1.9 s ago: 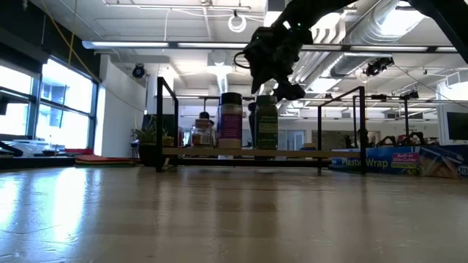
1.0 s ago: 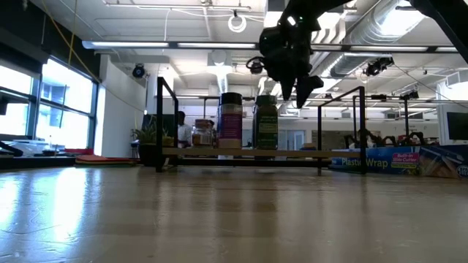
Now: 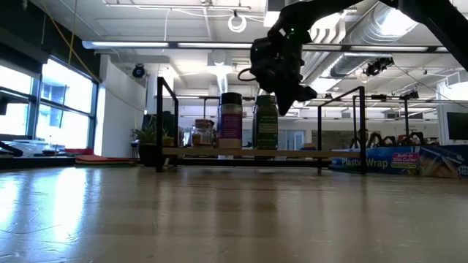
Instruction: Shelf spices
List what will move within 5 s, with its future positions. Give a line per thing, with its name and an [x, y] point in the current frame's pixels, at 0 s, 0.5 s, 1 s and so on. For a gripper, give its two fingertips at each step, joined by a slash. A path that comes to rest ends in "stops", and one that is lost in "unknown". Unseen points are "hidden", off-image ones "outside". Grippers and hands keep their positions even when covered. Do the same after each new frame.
robot's left gripper: outside outside outside outside outside outside outside outside [152, 26]/[164, 11] [146, 43]/[159, 32] [128, 41]/[138, 30]
robot's right gripper: [283, 114]/[283, 114] [277, 111]/[277, 111] [290, 98]/[290, 99] [273, 55]/[273, 55] [250, 102]/[250, 102] [260, 104]/[260, 104] [296, 44]/[296, 44] [357, 51]/[357, 52] [379, 61]/[384, 73] [380, 77]/[390, 94] [349, 79]/[364, 97]

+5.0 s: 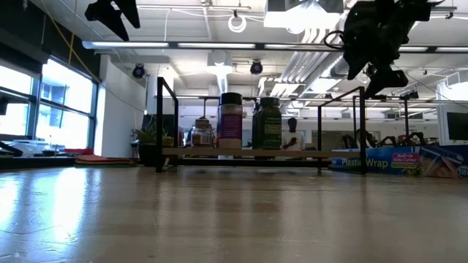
white-label spice bottle: hidden hidden hidden hidden hidden hidden hidden hidden hidden [427, 15] [323, 48]
green spice bottle: [269, 123] [264, 123] [260, 121] stops
purple-label spice bottle: [230, 121] [224, 120] [219, 119] stops
small corked glass jar: [202, 134] [195, 134] [190, 133] stops
robot's left gripper: [128, 41]/[138, 30] [129, 43]/[140, 35] [129, 43]/[140, 35] [129, 42]/[140, 32] [162, 22]/[171, 10] [165, 21]/[173, 11] [165, 21]/[172, 9] [163, 22]/[170, 10] [163, 22]/[170, 10] [164, 22]/[171, 9] [166, 20]/[174, 7]
robot's right gripper: [349, 79]/[364, 97] [345, 68]/[356, 90] [348, 64]/[357, 86] [362, 49]/[371, 65] [372, 0]/[376, 27] outside outside/[466, 6] outside/[453, 56] outside outside/[433, 53] [306, 24]/[305, 35]

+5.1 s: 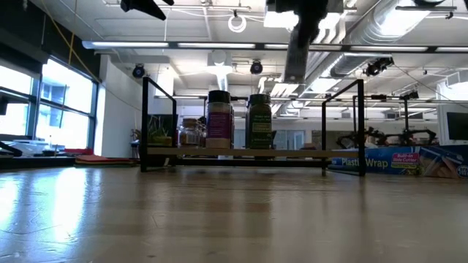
white-label spice bottle: [298, 56] [296, 114] [295, 128] [295, 129] [295, 129] [293, 128] [292, 128] [292, 128] [290, 128] [292, 128] [301, 134]
robot's right gripper: [301, 45]/[299, 52] [300, 105]/[295, 108] [298, 122]/[293, 124] [303, 116]/[300, 119] [304, 109]/[300, 113] [303, 108]/[299, 112] [296, 108]/[289, 110] [292, 108]/[284, 110] [289, 109]/[285, 111] [291, 111]/[288, 112] [295, 113]/[291, 115]

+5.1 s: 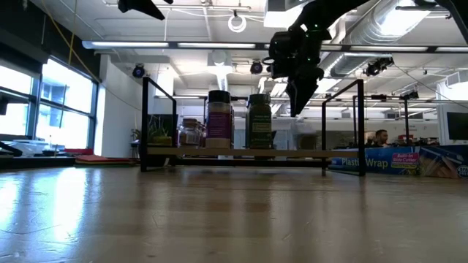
white-label spice bottle: [303, 136] [305, 141] [304, 141] [304, 141] [304, 141] [313, 147] [336, 162] [342, 165] stops
robot's left gripper: [165, 20]/[173, 5] [165, 20]/[173, 5] [165, 20]/[173, 5] [165, 20]/[173, 5] [166, 19]/[174, 4] [166, 19]/[174, 4] [166, 19]/[174, 4] [166, 19]/[174, 4] [167, 18]/[173, 3] [167, 18]/[176, 5] [169, 10]/outside
robot's right gripper: [297, 113]/[293, 115] [296, 113]/[297, 116] [292, 119]/[305, 124] [290, 127]/[301, 130] [290, 127]/[296, 132] [300, 124]/[303, 134] [319, 89]/[317, 115] [318, 41]/[312, 65] [395, 46]/[395, 66] [366, 42]/[359, 73] [315, 78]/[336, 101]

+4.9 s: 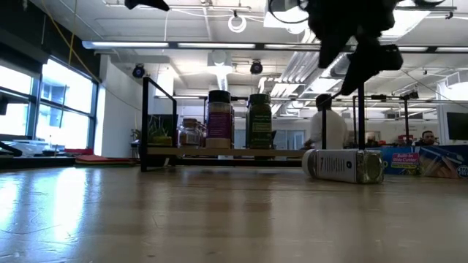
white-label spice bottle: [342, 165] [342, 165] [338, 150] [327, 111] [316, 73] [295, 38] [258, 7] hidden hidden hidden hidden
robot's left gripper: [170, 12]/outside [172, 8]/outside [172, 8]/outside [171, 9]/outside [171, 8]/outside outside outside outside outside outside outside
robot's right gripper: [322, 72]/[341, 96] [298, 116]/[326, 121] [311, 144]/[335, 139] [332, 167]/[354, 161] [326, 174]/[341, 172] [271, 4]/[283, 17] outside outside outside outside outside

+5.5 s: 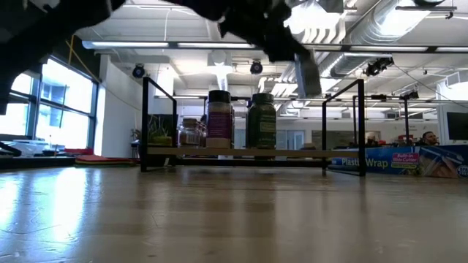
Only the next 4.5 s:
white-label spice bottle: [307, 73] [306, 91] [305, 109] [303, 126] [302, 128] stops
robot's left gripper: [307, 52]/[309, 45] [305, 97]/[305, 95] [307, 105]/[308, 104] [305, 106]/[306, 105] [303, 109]/[305, 109] [304, 108]/[305, 110] [284, 47]/[287, 42] [233, 4]/outside [216, 12]/[216, 3] [213, 14]/[213, 4]

